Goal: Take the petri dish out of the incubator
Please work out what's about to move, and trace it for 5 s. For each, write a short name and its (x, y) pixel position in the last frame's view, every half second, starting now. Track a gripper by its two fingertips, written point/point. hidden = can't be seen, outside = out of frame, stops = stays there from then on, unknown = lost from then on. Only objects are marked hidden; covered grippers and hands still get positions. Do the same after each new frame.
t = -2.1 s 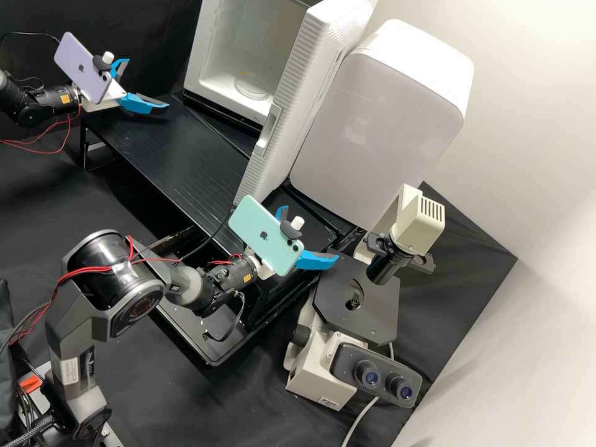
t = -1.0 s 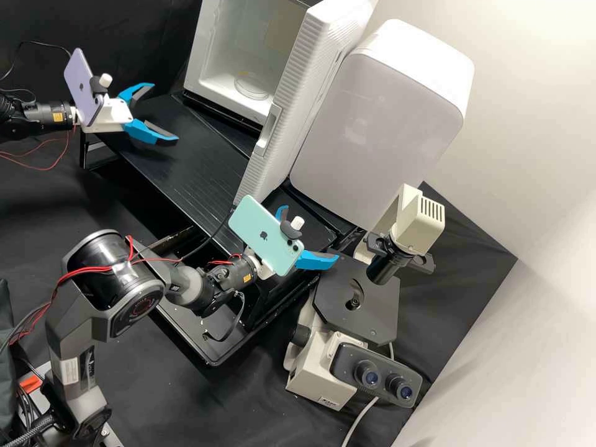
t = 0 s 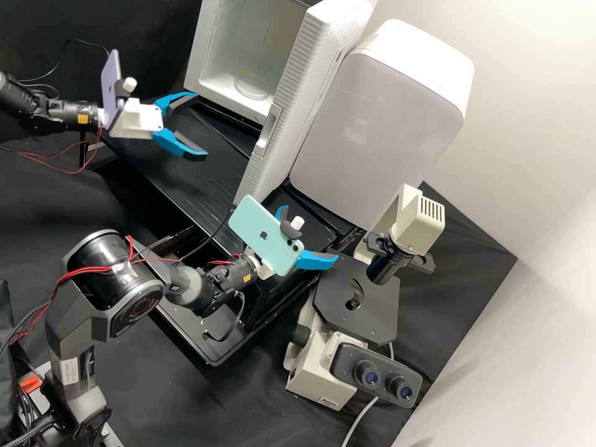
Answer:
left gripper: (198, 95)/(208, 154) (213, 88)/(229, 141) (228, 81)/(251, 127) (229, 85)/(257, 126) (226, 80)/(259, 119) (222, 69)/(258, 104) (223, 58)/(263, 90) (225, 64)/(264, 97) stops

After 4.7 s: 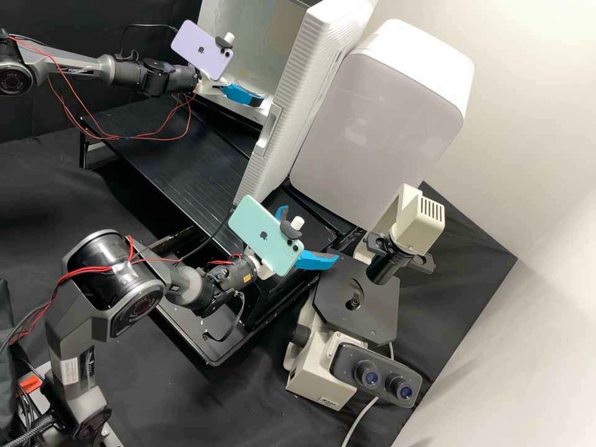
left gripper: (226, 67)/(264, 100) (228, 67)/(266, 101) (232, 57)/(270, 91) (235, 56)/(275, 88) (233, 61)/(272, 93) (233, 68)/(271, 100) stops

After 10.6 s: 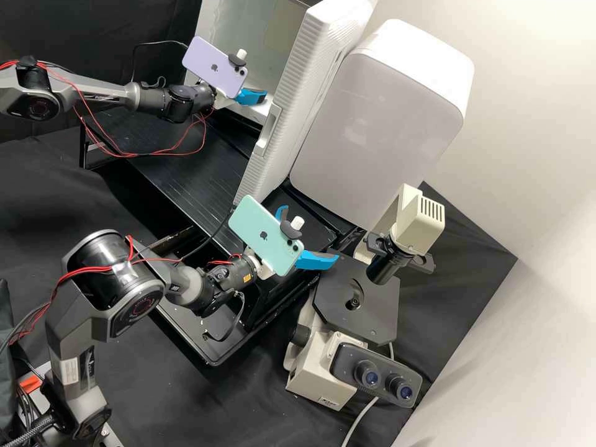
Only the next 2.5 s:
clear petri dish: (248, 84) (233, 90) (218, 98) (202, 114) (186, 134) (170, 155)
left gripper: (238, 74)/(267, 93) (224, 79)/(252, 99) (210, 85)/(235, 109) (196, 96)/(218, 127) (182, 116)/(200, 149) (168, 135)/(182, 170)

